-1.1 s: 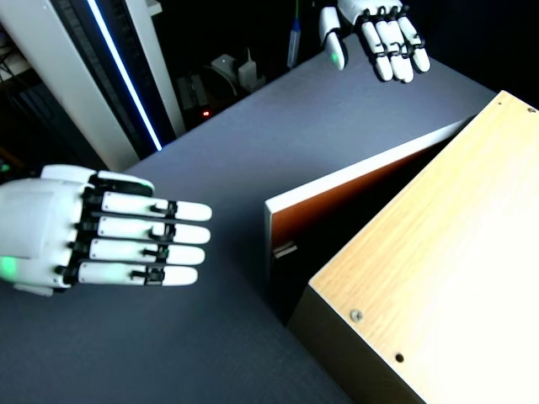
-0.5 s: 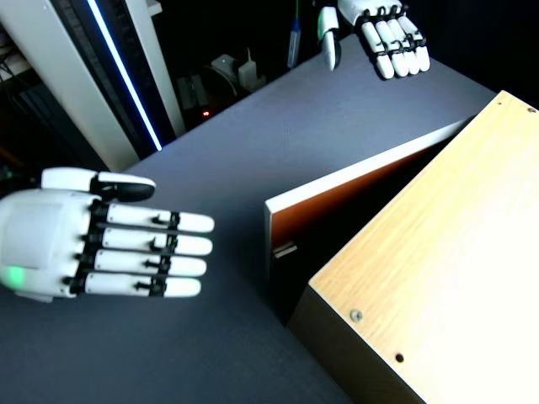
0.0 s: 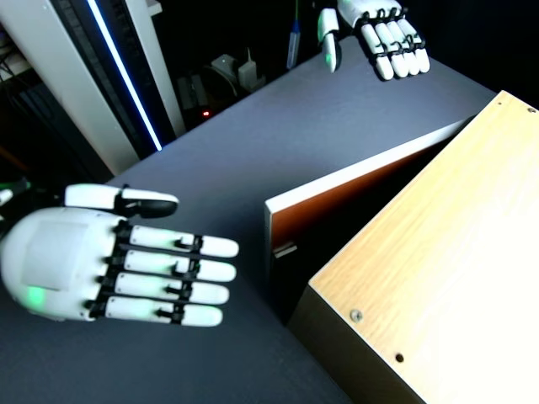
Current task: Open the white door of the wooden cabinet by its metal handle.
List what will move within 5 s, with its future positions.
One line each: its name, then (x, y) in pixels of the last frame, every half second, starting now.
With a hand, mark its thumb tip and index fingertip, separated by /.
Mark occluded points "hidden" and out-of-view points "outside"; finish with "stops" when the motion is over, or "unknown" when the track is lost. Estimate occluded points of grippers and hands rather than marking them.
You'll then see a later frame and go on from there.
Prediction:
white cabinet door with brown inner face: (349, 200) (349, 200) (349, 200) (341, 176) (341, 163) (344, 150) (351, 137) (359, 125) (365, 115) (371, 112) (371, 112)
left robot hand: (176, 204)/(237, 248) (205, 215)/(269, 268) (221, 207)/(289, 254) (219, 179)/(287, 203) (210, 153)/(279, 169) (211, 128)/(277, 136) (226, 105)/(286, 106) (242, 81)/(294, 76) (252, 62)/(302, 51) (254, 53)/(306, 36) (247, 64)/(304, 49)
right robot hand: (333, 71)/(388, 78) (333, 74)/(386, 80) (332, 75)/(384, 82) (334, 76)/(386, 83) (336, 75)/(389, 81) (338, 74)/(392, 80) (340, 72)/(394, 79) (343, 71)/(396, 79) (353, 70)/(406, 78) (369, 68)/(423, 78) (363, 69)/(418, 77)

